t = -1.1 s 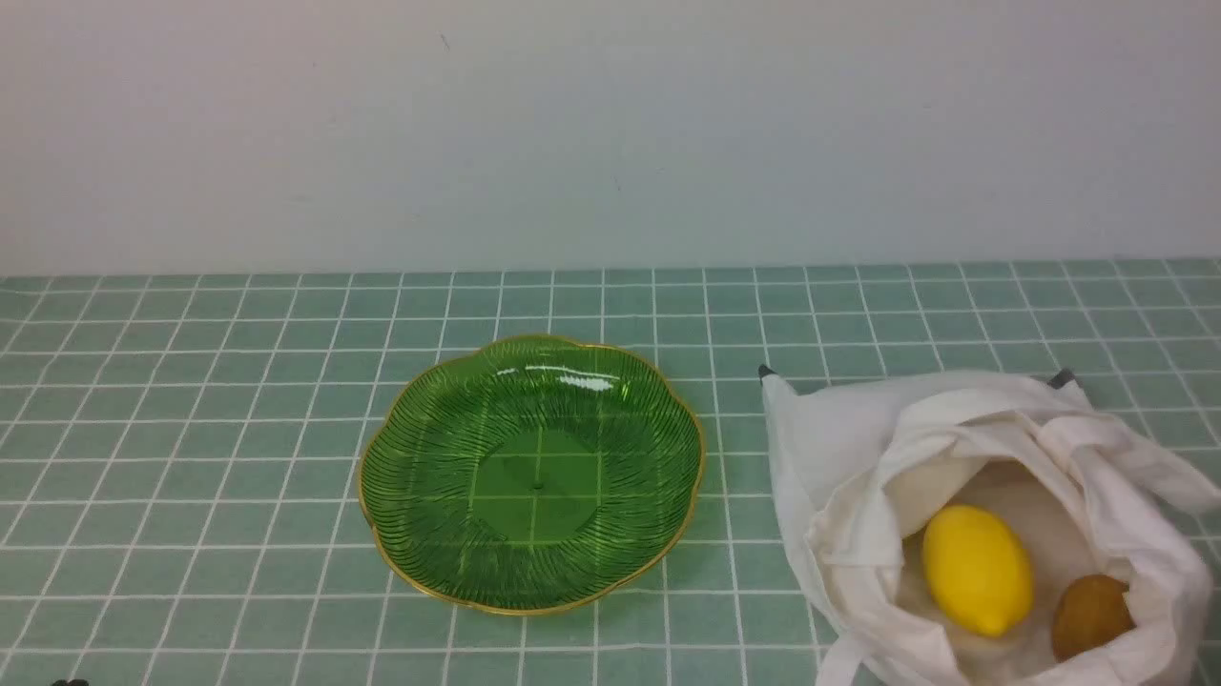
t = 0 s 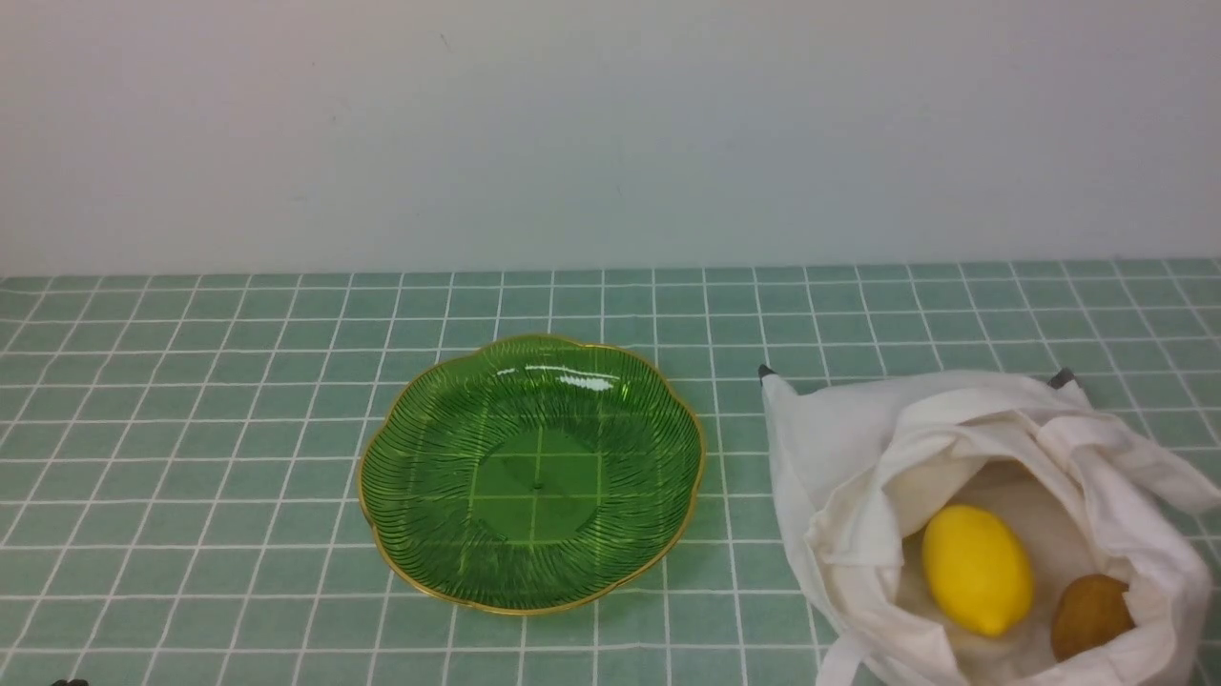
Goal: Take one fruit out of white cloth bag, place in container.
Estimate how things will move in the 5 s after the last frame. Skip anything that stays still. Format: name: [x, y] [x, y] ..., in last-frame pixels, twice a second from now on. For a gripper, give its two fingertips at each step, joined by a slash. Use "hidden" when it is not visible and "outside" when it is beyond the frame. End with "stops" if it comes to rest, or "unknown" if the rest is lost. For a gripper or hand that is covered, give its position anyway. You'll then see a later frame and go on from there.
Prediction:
yellow lemon: [979, 570] [979, 570] [979, 570] [979, 570] [979, 570] [982, 571] [926, 519] [759, 444] [580, 436] [560, 478] [569, 480]
robot's right gripper: outside outside outside [1054, 433]/[1055, 433] [979, 530]/[1014, 518] [939, 585]/[1041, 549] [960, 560]/[1055, 537] [693, 437]/[773, 403] [544, 460]/[618, 420] [565, 422]/[637, 377] [834, 52]/[834, 52]

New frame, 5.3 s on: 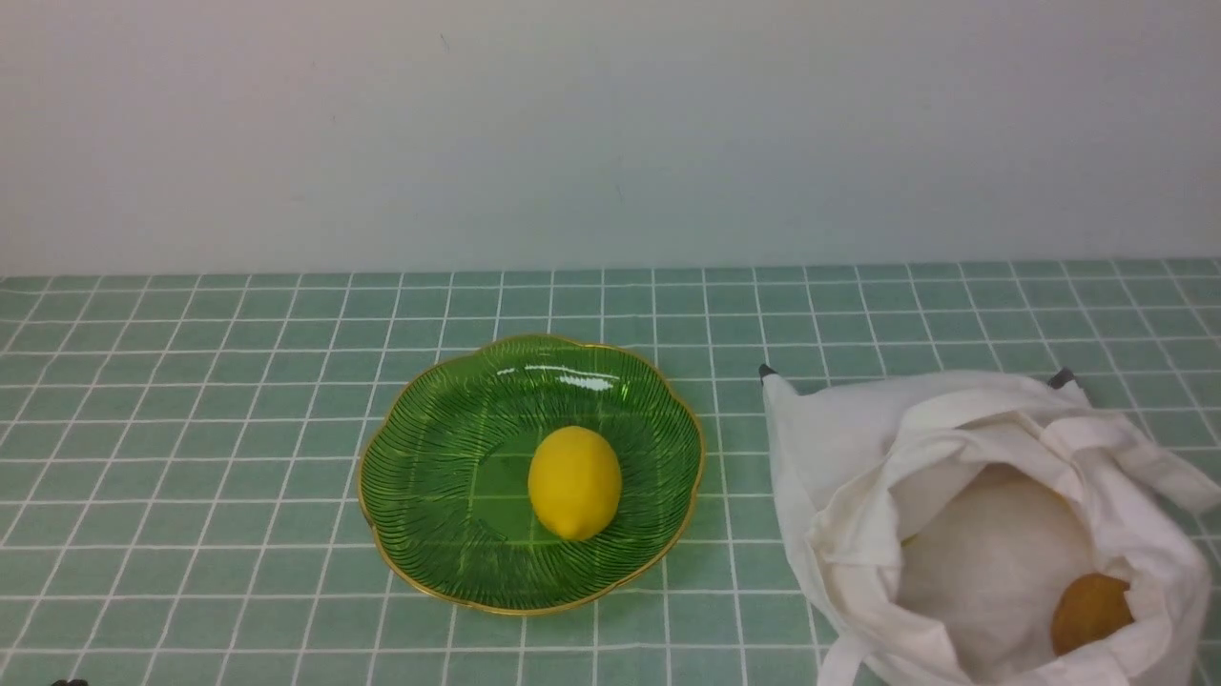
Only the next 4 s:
yellow lemon: [574, 482] [557, 482] [521, 476] [532, 479] [543, 482] [545, 481] [544, 480] [530, 478] [527, 476]

